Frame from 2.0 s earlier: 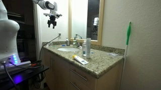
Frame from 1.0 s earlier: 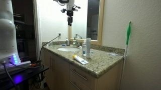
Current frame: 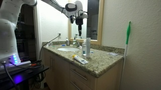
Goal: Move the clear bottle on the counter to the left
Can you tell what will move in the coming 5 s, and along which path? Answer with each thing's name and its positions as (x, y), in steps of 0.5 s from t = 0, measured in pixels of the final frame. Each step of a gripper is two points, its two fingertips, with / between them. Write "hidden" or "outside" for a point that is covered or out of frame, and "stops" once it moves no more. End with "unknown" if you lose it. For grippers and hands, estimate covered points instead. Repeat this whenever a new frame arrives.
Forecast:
clear bottle with teal label: (85, 49) (85, 49) (85, 49) (85, 49) (85, 49) (85, 49) (85, 49) (84, 48) (83, 45) (77, 41) (68, 40)
gripper: (81, 35)/(80, 36) (83, 34)/(83, 35) (85, 36)/(85, 37) (85, 39)/(85, 40) (85, 41)/(85, 42) (82, 44)/(83, 45) (84, 44)/(85, 45) (84, 45)/(85, 45) (83, 44)/(83, 44) (78, 35)/(77, 36) (67, 36)/(66, 36)

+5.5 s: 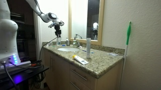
clear bottle with teal label: (59, 40) (52, 40) (51, 40) (54, 40) (59, 42) (59, 42) (58, 42) (58, 42) stops
gripper: (60, 37)/(59, 38) (52, 37)/(49, 37) (51, 37)/(49, 37) (57, 36)/(55, 37) (62, 40)/(58, 40) (61, 40)/(58, 40) (61, 40)/(57, 41) (60, 40)/(57, 40) (60, 40)/(56, 40) stops

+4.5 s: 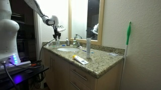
clear bottle with teal label: (58, 42) (57, 42) (56, 42) (55, 43) (55, 43) (55, 43) (52, 38) (44, 38) (47, 37) (50, 36) (51, 39)
gripper: (59, 39)/(57, 40) (59, 39)/(56, 40) (57, 39)/(54, 41) (56, 40)/(55, 41) (56, 40)/(55, 41) (56, 40)/(55, 41) (55, 36)/(53, 37) (45, 34)/(42, 34) (47, 35)/(44, 35) (54, 33)/(51, 33) (53, 37)/(50, 37)

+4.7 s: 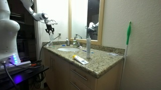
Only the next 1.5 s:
clear bottle with teal label: (51, 37) (50, 40) (48, 41) (49, 42)
gripper: (53, 34)/(50, 35) (52, 37)/(49, 38) (50, 39)/(47, 40) (51, 40)/(48, 40)

